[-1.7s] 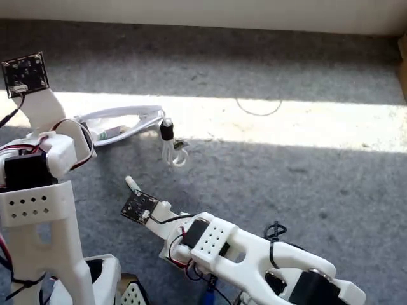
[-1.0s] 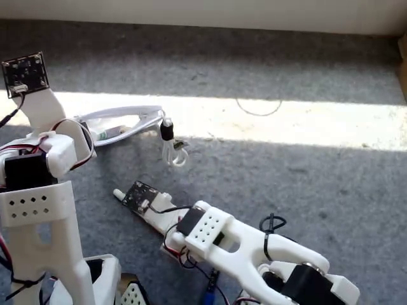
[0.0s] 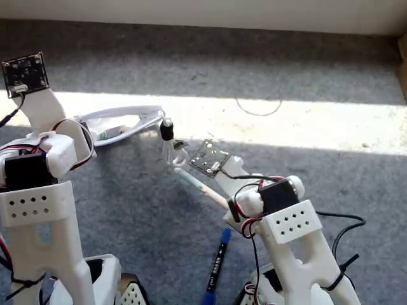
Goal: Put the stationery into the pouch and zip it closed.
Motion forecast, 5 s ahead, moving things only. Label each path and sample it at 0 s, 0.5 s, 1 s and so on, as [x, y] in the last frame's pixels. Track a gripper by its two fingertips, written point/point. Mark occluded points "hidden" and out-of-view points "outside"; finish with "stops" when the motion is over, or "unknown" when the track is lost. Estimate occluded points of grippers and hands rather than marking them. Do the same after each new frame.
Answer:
translucent zipper pouch: [116, 127] [116, 127] [116, 127] [116, 127] [116, 127] [113, 126] [112, 126] [112, 126] [117, 127] [117, 136] [113, 136]
pastel green and pink pen: [213, 195] [221, 197] [230, 198] [238, 200] [234, 200] [234, 200] [234, 200] [232, 203] [226, 206] [222, 209] [221, 209]
left gripper: [76, 130]/[74, 123] [76, 130]/[74, 123] [76, 130]/[74, 123] [76, 130]/[74, 123] [76, 130]/[74, 123] [72, 130]/[71, 123] [71, 130]/[69, 123] [71, 130]/[69, 123] [76, 130]/[75, 123] [75, 141]/[73, 134] [70, 143]/[68, 136]
right gripper: [214, 202]/[222, 193] [218, 200]/[230, 191] [223, 199]/[237, 188] [228, 197]/[245, 186] [216, 190]/[233, 179] [213, 189]/[230, 178] [212, 189]/[228, 178] [212, 188]/[228, 177] [220, 182]/[237, 172] [218, 181]/[235, 170] [204, 189]/[221, 176]

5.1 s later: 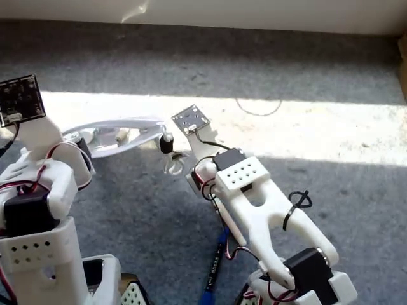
translucent zipper pouch: [112, 135] [112, 135] [117, 136] [126, 137] [128, 136] [130, 135] stops
pastel green and pink pen: [221, 209] [222, 210] [228, 203] [237, 191] [238, 188] [240, 184] [236, 179] [226, 169] [216, 160] [207, 150] [198, 140]
left gripper: [69, 143]/[67, 136] [69, 143]/[67, 136] [74, 142]/[72, 135] [83, 141]/[81, 134] [86, 138]/[85, 131] [89, 136]/[88, 129] stops
right gripper: [201, 191]/[218, 178] [203, 191]/[215, 182] [213, 183]/[222, 177] [226, 169]/[234, 165] [227, 165]/[236, 161] [227, 160]/[237, 156] [223, 154]/[233, 149] [210, 146]/[222, 140] [199, 137]/[212, 131] [189, 128]/[203, 121] [180, 118]/[194, 111]

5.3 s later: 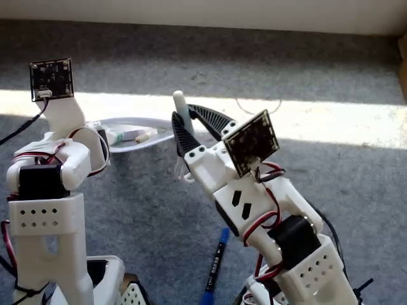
translucent zipper pouch: [131, 134] [131, 134] [131, 134] [131, 135] [131, 136] [136, 142] [139, 145] [139, 145] [139, 144] [137, 143] [134, 142]
pastel green and pink pen: [193, 134] [167, 120] [146, 112] [145, 131] [145, 145] [149, 151] [153, 153] [156, 151] [156, 147] [153, 144] [150, 142]
left gripper: [91, 135]/[90, 128] [91, 135]/[90, 128] [91, 135]/[90, 128] [91, 135]/[90, 128] [92, 135]/[90, 128] [96, 136]/[95, 129] [99, 136]/[98, 129] [99, 136]/[99, 129] [99, 136]/[98, 129] [97, 135]/[96, 128] [94, 135]/[93, 128]
right gripper: [174, 112]/[188, 105] [148, 97]/[164, 89] [126, 90]/[142, 81] [124, 117]/[136, 107] [124, 137]/[132, 127] [129, 149]/[137, 138] [133, 154]/[141, 143] [138, 155]/[146, 141] [146, 160]/[155, 143] [155, 166]/[165, 148] [177, 193]/[192, 165]

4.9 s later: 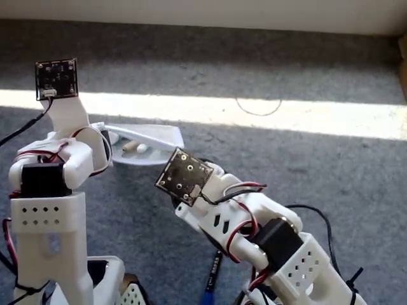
pastel green and pink pen: [150, 144] [150, 135] stops
blue and black marker: [215, 269] [215, 269] [215, 269] [215, 269] [215, 269] [215, 269] [215, 269] [214, 269] [212, 257] [209, 237] [192, 223]
right gripper: [172, 191]/[187, 162] [194, 201]/[212, 179] [215, 219]/[237, 207] [215, 226]/[238, 217] [215, 233]/[239, 228] [214, 238]/[239, 234] [214, 242]/[234, 240] [214, 245]/[227, 245] [212, 231]/[221, 232] [208, 208]/[218, 209] [185, 191]/[195, 189]

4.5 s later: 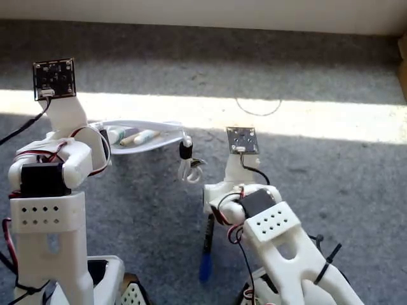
blue and black marker: [209, 237] [192, 223] [174, 210] [158, 194] [144, 167] [131, 140] [127, 132] [129, 135] [131, 138] [134, 139] [138, 140]
right gripper: [208, 208]/[218, 209] [185, 191]/[195, 189] [163, 173]/[173, 169] [142, 154]/[153, 148] [129, 130]/[141, 123] [116, 105]/[129, 97] [111, 101]/[123, 93] [111, 112]/[121, 103] [111, 124]/[119, 113] [115, 133]/[122, 120] [120, 142]/[127, 127]

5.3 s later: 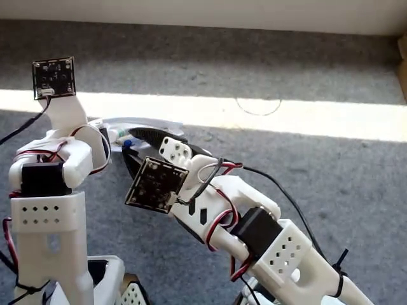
translucent zipper pouch: [132, 135] [130, 134] [130, 134] [130, 134] [130, 134] [130, 134] [130, 134] [130, 134] [130, 134] [137, 136] [145, 138]
blue and black marker: [141, 141] [139, 136] [139, 136] [139, 136] [139, 136] [139, 136] [139, 136] [139, 136] [139, 136] [143, 137] [149, 139]
left gripper: [92, 133]/[91, 126] [91, 133]/[90, 126] [90, 133]/[89, 126] [90, 133]/[89, 126] [90, 133]/[89, 126] [90, 133]/[89, 126] [90, 133]/[89, 126] [90, 133]/[89, 126] [90, 133]/[89, 126] [99, 134]/[98, 127] [109, 134]/[109, 127]
right gripper: [123, 148]/[129, 131] [127, 146]/[142, 116] [149, 151]/[167, 121] [170, 191]/[189, 148] [162, 178]/[182, 149] [166, 159]/[187, 142] [161, 159]/[180, 142] [159, 158]/[176, 144] [157, 157]/[172, 146] [166, 167]/[179, 159] [178, 181]/[189, 173]

